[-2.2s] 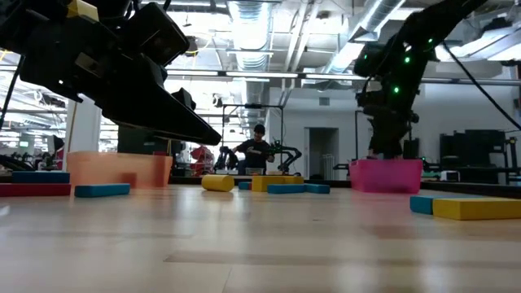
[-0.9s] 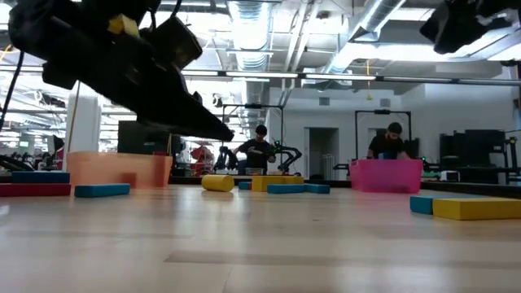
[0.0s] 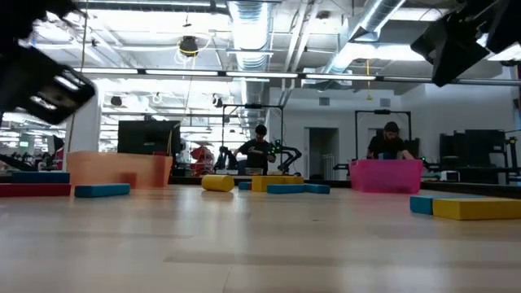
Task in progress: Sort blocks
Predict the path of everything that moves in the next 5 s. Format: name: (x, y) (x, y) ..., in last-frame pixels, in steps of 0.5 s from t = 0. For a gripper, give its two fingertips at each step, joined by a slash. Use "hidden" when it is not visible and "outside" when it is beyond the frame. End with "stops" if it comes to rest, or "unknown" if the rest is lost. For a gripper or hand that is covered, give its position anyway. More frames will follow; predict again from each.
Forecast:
long yellow block: hidden hidden hidden hidden hidden (184, 128) (240, 70) (285, 18) (291, 3) (293, 0) hidden
robot's left gripper: outside outside outside outside outside (130, 163)/(107, 171) (264, 67)/(249, 52) (273, 53)/(259, 37) (296, 15)/outside (302, 7)/outside (303, 6)/outside
robot's right gripper: (493, 53)/(438, 85) (464, 49)/(420, 81) (463, 47)/(418, 80) (461, 42)/(415, 76) (461, 39)/(415, 74) outside outside outside outside outside outside

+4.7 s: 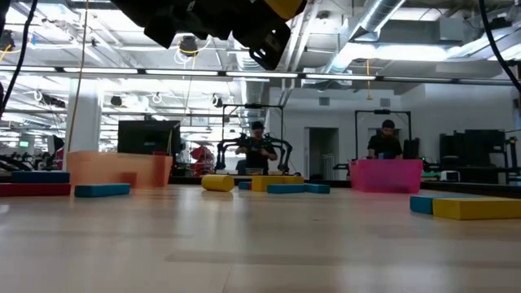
robot's left gripper: (302, 6)/outside (307, 16)/outside (280, 73)/(254, 43) (280, 77)/(250, 56) (292, 136)/(263, 122) (199, 187)/(169, 183) (97, 164)/(54, 158) (52, 140)/outside (58, 133)/(15, 135) (12, 123)/outside outside

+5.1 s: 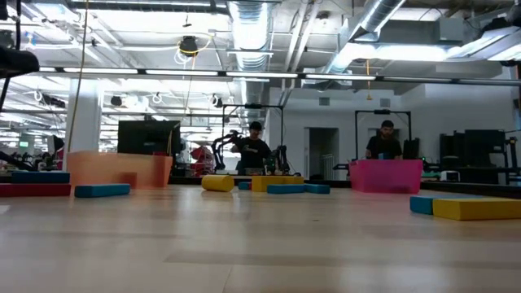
red block: hidden hidden (0, 191) (0, 194) (40, 167) (80, 141) (116, 115) (131, 96) (133, 98) (126, 112) (119, 128)
robot's left gripper: outside outside outside outside outside (77, 160)/(67, 162) (112, 122)/(107, 124) (127, 101)/(125, 103) (128, 105)/(128, 107) (115, 120)/(116, 121) (109, 134)/(110, 136)
robot's right gripper: outside outside outside outside outside outside outside outside/(511, 67) (510, 59)/(474, 70) (506, 56)/(472, 67) (502, 52)/(468, 65)

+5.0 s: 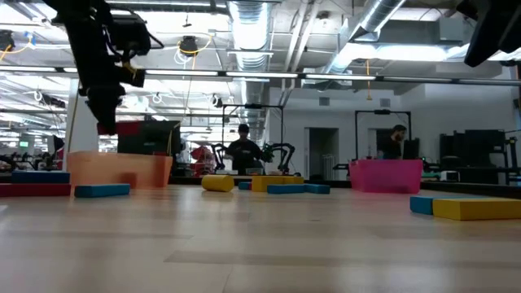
red block: (119, 128) (120, 146) (94, 178) stops
long blue block: (452, 204) (452, 204) (452, 204) (452, 204) (452, 204) (452, 204) (452, 204) (452, 204) (452, 204) (447, 205) (440, 203)
long yellow block: (481, 208) (481, 208) (481, 208) (481, 208) (481, 208) (481, 208) (481, 208) (481, 208) (481, 208) (469, 210) (462, 206)
robot's left gripper: (109, 134)/(110, 136) (110, 147)/(111, 149) (109, 145)/(111, 149) (121, 133)/(124, 136) (141, 98)/(143, 95) (139, 89)/(135, 81) (141, 73)/(126, 57) (127, 43)/(98, 17) (132, 68)/(99, 44) (130, 53)/(93, 25) (132, 53)/(95, 26)
robot's right gripper: (502, 52)/(468, 65) (500, 52)/(467, 64) (500, 52)/(466, 64) (500, 52)/(466, 64) (490, 51)/(459, 62) (453, 68)/(433, 73) (454, 94)/(429, 99) (448, 148)/(423, 149) (448, 167)/(423, 168) (446, 222)/(421, 215) (416, 168)/(401, 170)

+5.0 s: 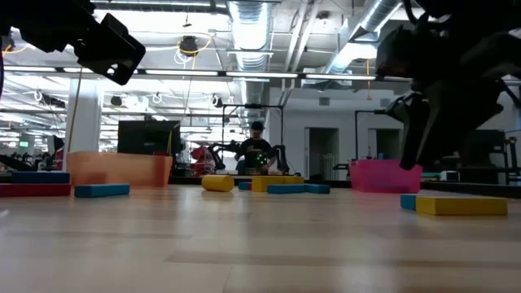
long blue block: (440, 203) (441, 202) (439, 201) (451, 197) (462, 196) (471, 199) (443, 193) (425, 179) (406, 165) (388, 151) hidden
long yellow block: (462, 206) (455, 206) (475, 202) stops
robot's left gripper: (132, 53)/(95, 26) (132, 53)/(95, 26) (132, 53)/(95, 26) (130, 57)/(93, 32) (133, 58)/(97, 34) (133, 60)/(97, 36) (141, 63)/(108, 43) (152, 75)/(125, 61) (169, 134)/(142, 129) (187, 106)/(161, 95) (186, 106)/(161, 94)
robot's right gripper: (416, 168)/(401, 170) (429, 208)/(413, 204) (397, 192)/(387, 190) (425, 199)/(410, 196) (448, 206)/(426, 200) (505, 216)/(474, 206) (453, 204)/(450, 203) (356, 168)/(357, 167) (382, 130)/(385, 130) (393, 155)/(396, 155) (392, 160)/(399, 160)

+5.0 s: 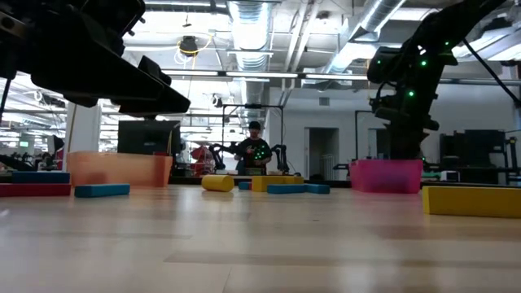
robot's left gripper: (186, 106)/(161, 94) (185, 107)/(161, 93) (185, 108)/(160, 95) (192, 110)/(170, 99) (202, 114)/(185, 104) (212, 119)/(199, 110) (163, 117)/(156, 112) (98, 149)/(93, 147) (47, 162)/(35, 160) (78, 168)/(76, 167) (80, 182)/(76, 184)
robot's right gripper: (392, 160)/(399, 160) (380, 137)/(390, 139) (378, 83)/(379, 94) (434, 45)/(411, 69) (465, 72)/(431, 99) (442, 122)/(410, 140) (388, 168)/(367, 179) (372, 149)/(349, 162) (376, 147)/(352, 160) (372, 139)/(348, 154) (352, 126)/(334, 138)

